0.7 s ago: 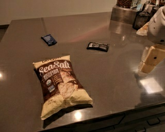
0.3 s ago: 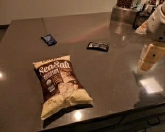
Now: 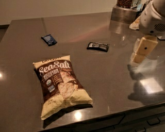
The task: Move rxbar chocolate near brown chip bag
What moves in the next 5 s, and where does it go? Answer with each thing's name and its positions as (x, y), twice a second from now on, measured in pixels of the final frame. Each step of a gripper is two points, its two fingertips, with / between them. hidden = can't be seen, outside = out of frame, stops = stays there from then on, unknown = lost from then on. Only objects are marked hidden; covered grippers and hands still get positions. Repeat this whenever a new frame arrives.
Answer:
black chocolate RXBAR: (98, 47) (98, 47) (98, 47) (98, 47) (98, 47) (98, 47) (98, 47) (98, 47) (98, 47) (97, 49) (91, 54)
robot gripper: (134, 64)/(130, 27) (124, 57)/(122, 22) (113, 54)/(113, 23) (103, 54)/(104, 27) (99, 54)/(100, 29) (98, 53)/(99, 31) (97, 53)/(98, 34) (96, 52)/(96, 38) (95, 49)/(94, 43) (94, 51)/(93, 45) (88, 56)/(86, 49)

